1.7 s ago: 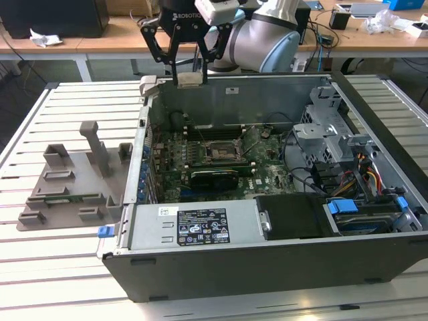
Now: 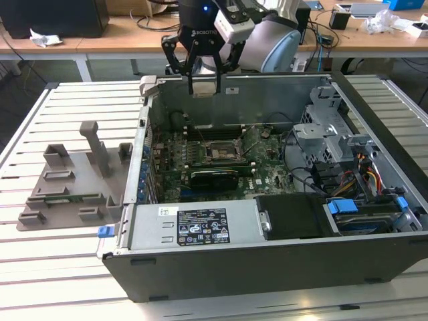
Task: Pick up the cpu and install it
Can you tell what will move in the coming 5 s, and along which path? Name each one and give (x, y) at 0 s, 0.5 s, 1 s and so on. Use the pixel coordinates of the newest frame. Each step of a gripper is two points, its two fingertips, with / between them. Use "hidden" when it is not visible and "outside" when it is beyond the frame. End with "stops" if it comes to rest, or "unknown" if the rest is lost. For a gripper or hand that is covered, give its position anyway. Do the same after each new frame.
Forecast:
square silver CPU chip: (204, 89) (209, 94) (213, 99) (215, 102) (215, 106) (217, 108) (221, 111) stops
gripper: (216, 95)/(193, 96) (222, 99)/(200, 100) (226, 104)/(203, 105) (226, 108)/(203, 109) (227, 112)/(204, 113) (227, 115)/(204, 116) (232, 117)/(210, 118) (235, 117)/(213, 118) stops

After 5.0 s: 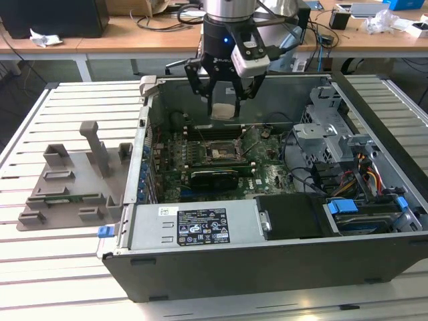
square silver CPU chip: (223, 112) (222, 112) (222, 113) (221, 114) (220, 114) (220, 114) (219, 115) (218, 116) (218, 117) (217, 118) (216, 122)
gripper: (235, 119)/(213, 117) (235, 120)/(213, 117) (235, 121)/(213, 117) (234, 123)/(213, 117) (233, 124)/(213, 117) (232, 125)/(213, 116) (231, 126)/(214, 117) (229, 128)/(214, 117) (227, 129)/(214, 117) (226, 130)/(214, 118) (223, 135)/(215, 122)

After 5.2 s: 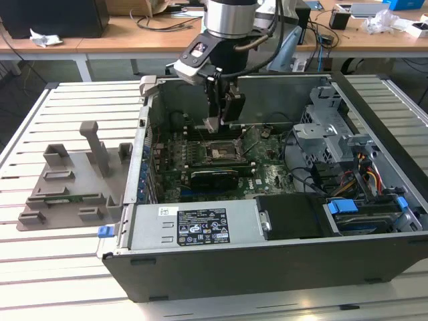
square silver CPU chip: (216, 124) (218, 129) (220, 133) (221, 137) (222, 140) (222, 145) (222, 148) stops
gripper: (222, 137)/(215, 124) (221, 143)/(217, 129) (223, 145)/(220, 131) (223, 147)/(221, 133) (225, 149)/(222, 136) (224, 155)/(223, 142) (224, 158)/(223, 145) stops

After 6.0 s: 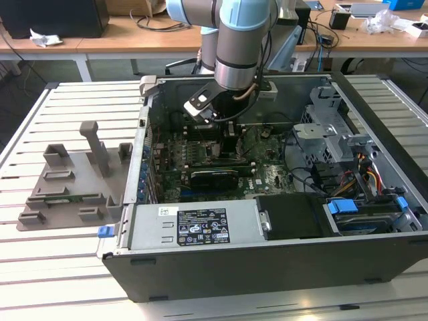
gripper: (225, 161)/(223, 146) (225, 159)/(223, 144) (224, 157)/(223, 145) (224, 152)/(223, 149) (223, 152)/(223, 152) (225, 153)/(225, 153) (226, 146)/(226, 146) (227, 134)/(227, 134) (227, 125)/(227, 125) stops

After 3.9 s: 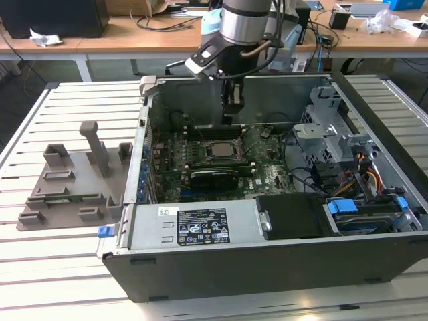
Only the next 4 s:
gripper: (227, 127)/(227, 127) (228, 123)/(227, 122) (228, 122)/(227, 122) (227, 122)/(227, 122) (227, 122)/(227, 122) (243, 122)/(243, 122) (261, 125)/(261, 125) (268, 133)/(268, 133) (260, 137)/(260, 137)

